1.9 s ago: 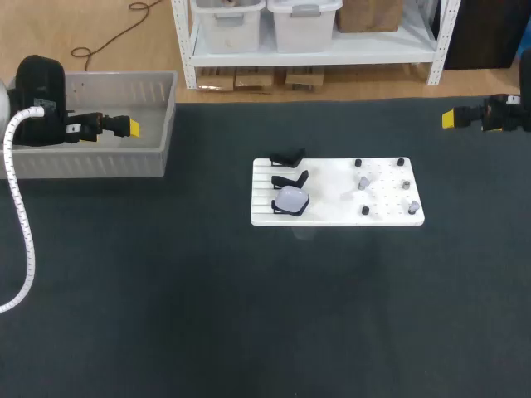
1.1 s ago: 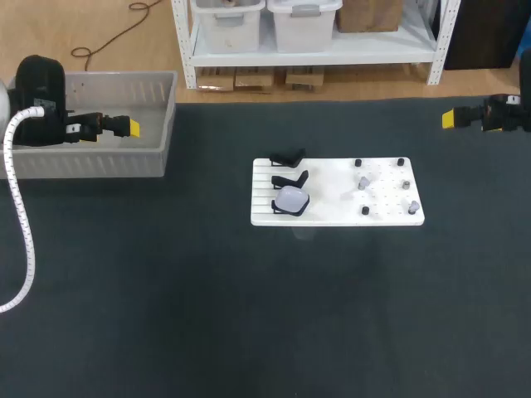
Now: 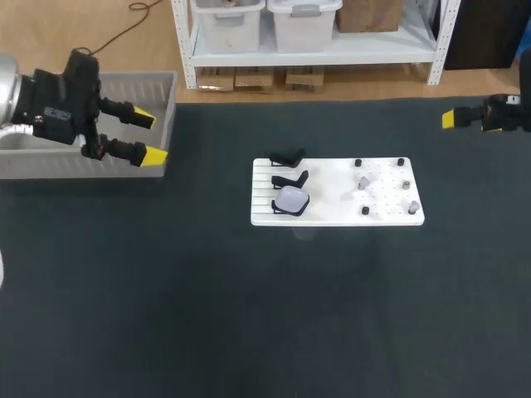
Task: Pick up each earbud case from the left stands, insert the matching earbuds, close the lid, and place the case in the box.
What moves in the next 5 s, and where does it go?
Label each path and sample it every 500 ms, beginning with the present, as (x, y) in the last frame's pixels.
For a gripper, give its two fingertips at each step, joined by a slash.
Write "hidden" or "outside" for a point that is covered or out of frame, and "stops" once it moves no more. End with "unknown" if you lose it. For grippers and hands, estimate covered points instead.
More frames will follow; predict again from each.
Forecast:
robot's left gripper: (152, 124)/(162, 155) (193, 137)/(190, 173) (229, 156)/(225, 190) (254, 166)/(249, 199) (271, 175)/(267, 206) (277, 185)/(276, 209) (281, 188)/(281, 208) (284, 191)/(283, 209) (287, 193)/(287, 210) (288, 194)/(288, 210) (289, 197)/(289, 206)

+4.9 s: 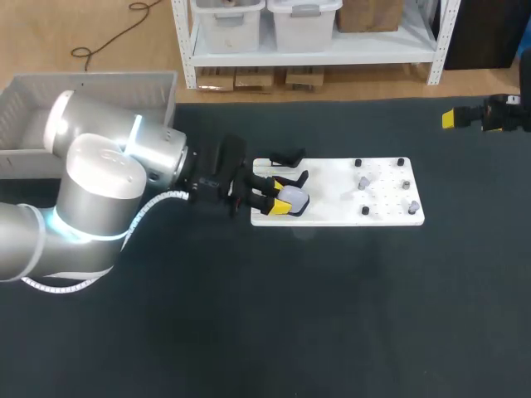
lavender earbud case: (293, 199) (285, 172) (278, 160) (271, 148) (285, 151) (292, 155) stops
robot's left gripper: (289, 198)/(289, 206) (283, 171)/(283, 180) (272, 148)/(271, 158) (269, 146)/(268, 156) (288, 148)/(286, 159) (293, 151)/(292, 162) stops
robot's right gripper: (445, 123)/(482, 126) (445, 123)/(482, 126) (445, 123)/(482, 126) (445, 123)/(482, 126) (440, 126)/(476, 127) (412, 155)/(446, 146) (375, 172)/(413, 157) (337, 177)/(378, 165) (305, 174)/(347, 164) (298, 169)/(340, 160) (298, 165)/(341, 157)

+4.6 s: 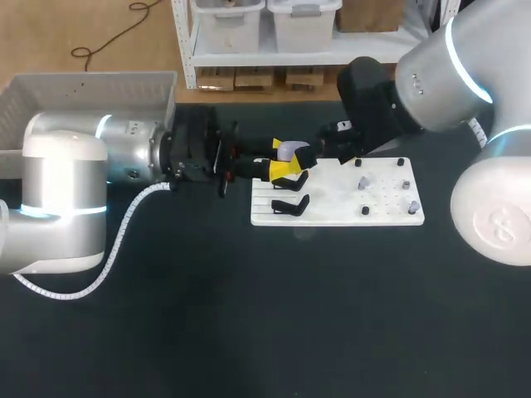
robot's right gripper: (297, 169)/(339, 160) (299, 164)/(341, 157) (300, 149)/(343, 143) (343, 144)/(388, 131) (392, 185)/(444, 171) (399, 216)/(444, 196) (405, 217)/(435, 197) (410, 218)/(430, 204) (411, 214)/(425, 203) stops

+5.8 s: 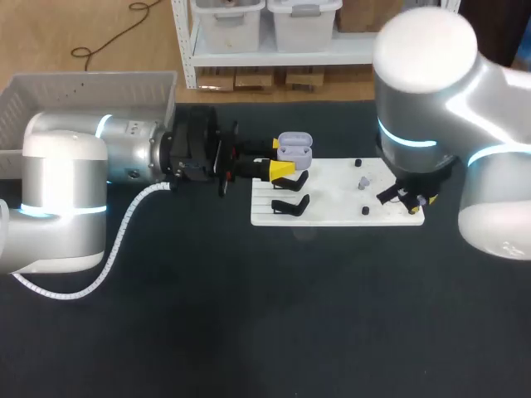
lavender earbud case: (295, 152) (295, 152) (295, 152) (295, 153) (297, 157) (296, 159) stops
lavender earbud: (421, 200) (402, 180) (381, 164) (379, 164) (364, 160) (349, 156) (335, 151) (323, 149) (315, 150) (307, 151) (303, 153)
robot's left gripper: (295, 153)/(294, 164) (295, 153)/(294, 164) (295, 153)/(294, 164) (296, 153)/(294, 164) (297, 159)/(296, 171) (294, 161)/(293, 173) stops
robot's right gripper: (416, 206)/(425, 202) (411, 184)/(422, 182) (378, 168)/(390, 167) (379, 169)/(391, 167) (360, 163)/(372, 163) (334, 157)/(345, 159) (329, 154)/(341, 156) (322, 151)/(333, 154) (313, 152)/(322, 155) (309, 155)/(318, 157) (302, 154)/(311, 156)

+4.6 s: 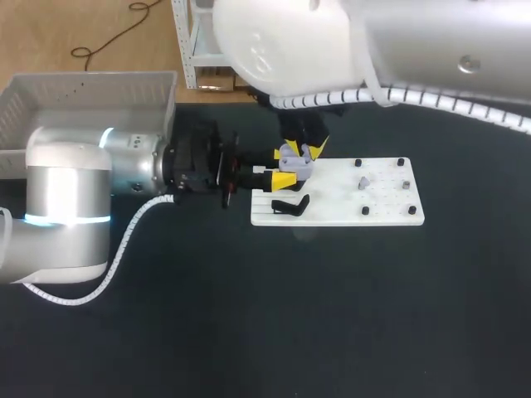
robot's right gripper: (307, 155)/(316, 157) (301, 155)/(311, 157) (302, 158)/(311, 160) (302, 158)/(311, 160) (300, 160)/(311, 162) (287, 130)/(323, 140) (338, 130)/(369, 137) (373, 139)/(407, 151) (375, 165)/(398, 173) (361, 178)/(381, 184) (357, 180)/(378, 186)

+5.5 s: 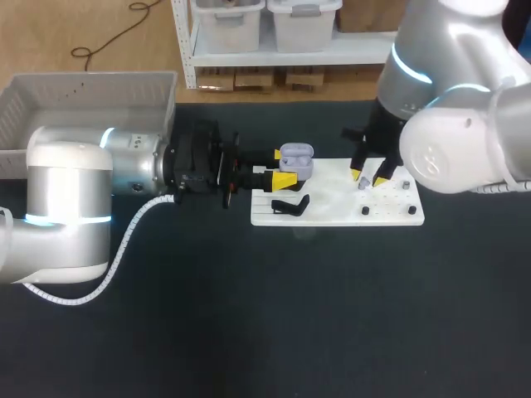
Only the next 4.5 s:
lavender earbud: (363, 182) (363, 182) (363, 182) (363, 182) (365, 174) (379, 154) (359, 137) (337, 129) (329, 138) (304, 144)
robot's right gripper: (359, 179)/(374, 184) (359, 182)/(373, 186) (359, 183)/(372, 187) (362, 184)/(370, 187) (362, 179)/(371, 181) (379, 159)/(388, 164) (360, 132)/(371, 136) (331, 129)/(342, 132) (326, 138)/(337, 140) (302, 144)/(313, 144)

